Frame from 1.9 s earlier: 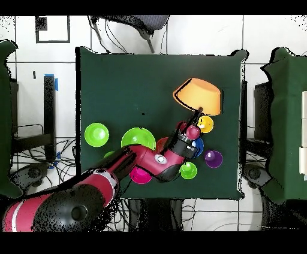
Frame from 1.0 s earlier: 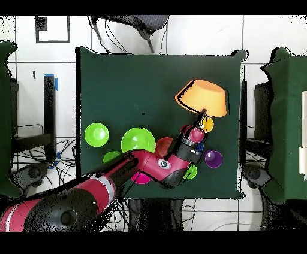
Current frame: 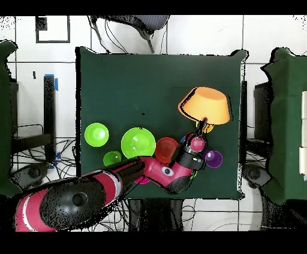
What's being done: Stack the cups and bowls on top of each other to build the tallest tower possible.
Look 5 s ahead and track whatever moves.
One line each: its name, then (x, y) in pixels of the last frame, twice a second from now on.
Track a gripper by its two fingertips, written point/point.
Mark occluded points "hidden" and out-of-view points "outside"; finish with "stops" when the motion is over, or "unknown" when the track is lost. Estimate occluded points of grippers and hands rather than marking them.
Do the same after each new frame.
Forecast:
large orange bowl: (205, 105) (212, 113) (215, 120) (217, 124) (217, 125) (216, 124) (217, 122) (218, 118) (218, 114) (217, 109) (220, 106)
gripper: (206, 118)/(206, 118) (214, 129)/(214, 129) (217, 135)/(217, 135) (219, 137)/(219, 137) (219, 138)/(219, 138) (218, 138)/(218, 138) (219, 136)/(219, 136) (221, 132)/(221, 132) (219, 128)/(219, 128) (218, 124)/(218, 124) (221, 122)/(221, 122)

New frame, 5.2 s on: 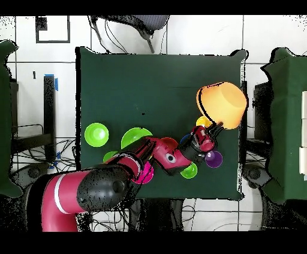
large orange bowl: (222, 105) (222, 98) (227, 100) (233, 108) (233, 111) (232, 111) (230, 110) (229, 109) (227, 111) (227, 113) (227, 115)
gripper: (222, 121)/(222, 121) (222, 114)/(222, 114) (226, 117)/(226, 117) (230, 123)/(230, 123) (230, 125)/(230, 125) (230, 124)/(230, 124) (228, 122)/(228, 122) (226, 121)/(226, 121) (225, 124)/(225, 124) (225, 128)/(225, 128) (226, 130)/(226, 130)

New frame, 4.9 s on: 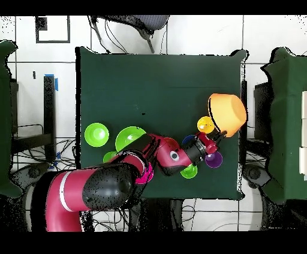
large orange bowl: (227, 115) (227, 115) (224, 114) (222, 113) (221, 110) (219, 107) (218, 106) (221, 106) (220, 105) (219, 102) (217, 97)
gripper: (226, 130)/(226, 130) (226, 130)/(226, 130) (223, 129)/(223, 129) (221, 129)/(221, 129) (221, 126)/(221, 126) (222, 123)/(222, 123) (221, 123)/(221, 123) (224, 125)/(224, 125) (222, 122)/(222, 122) (222, 118)/(222, 118) (220, 111)/(220, 111)

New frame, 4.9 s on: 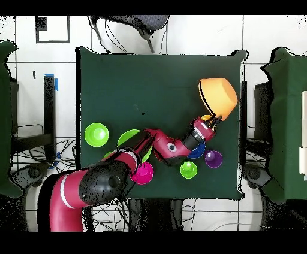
large orange bowl: (218, 98) (214, 92) (214, 92) (214, 92) (212, 90) (210, 87) (208, 86) (208, 86) (208, 86) (208, 86) (205, 91)
gripper: (222, 115)/(222, 115) (219, 109)/(219, 109) (219, 108)/(219, 108) (218, 108)/(218, 108) (216, 106)/(216, 106) (215, 103)/(215, 103) (215, 102)/(215, 102) (215, 102)/(215, 102) (214, 102)/(214, 102) (214, 102)/(215, 103) (211, 101)/(217, 104)

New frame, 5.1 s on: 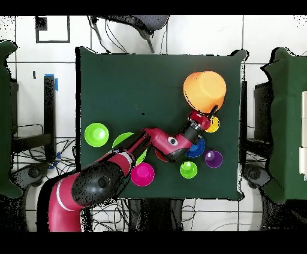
large orange bowl: (205, 92) (205, 93) (207, 99) (212, 107) stops
yellow cup: (211, 124) (213, 125) (221, 130) (225, 140) (229, 145) (236, 152) (237, 154) (233, 154) (233, 156) (232, 158) (232, 160)
purple cup: (214, 159) (214, 159) (214, 159) (214, 159) (215, 161) (219, 163) (218, 165) (215, 166) stops
blue bowl: (193, 146) (193, 147) (193, 152) (194, 158) stops
green cup: (189, 170) (189, 170) (188, 172) (186, 176) stops
gripper: (211, 101)/(217, 104) (211, 102)/(217, 104) (215, 113)/(221, 114) (224, 125)/(229, 126) (227, 131)/(233, 132) (235, 136)/(241, 138) (240, 141)/(246, 143) (232, 139)/(239, 141) (232, 139)/(238, 141) (230, 139)/(237, 141) (227, 144)/(234, 147)

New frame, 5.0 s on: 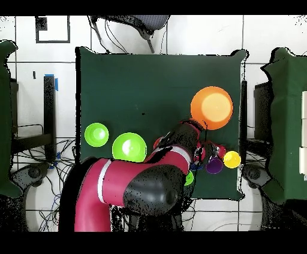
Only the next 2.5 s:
yellow cup: (232, 160) (231, 167) (230, 171) (228, 171) (226, 171) hidden
green cup: (185, 178) hidden hidden (167, 185) (163, 185) (163, 185)
gripper: (226, 146)/(233, 148) (221, 152)/(228, 155) (216, 156)/(223, 160) (210, 157)/(218, 162) (208, 157)/(216, 161) (205, 156)/(213, 160)

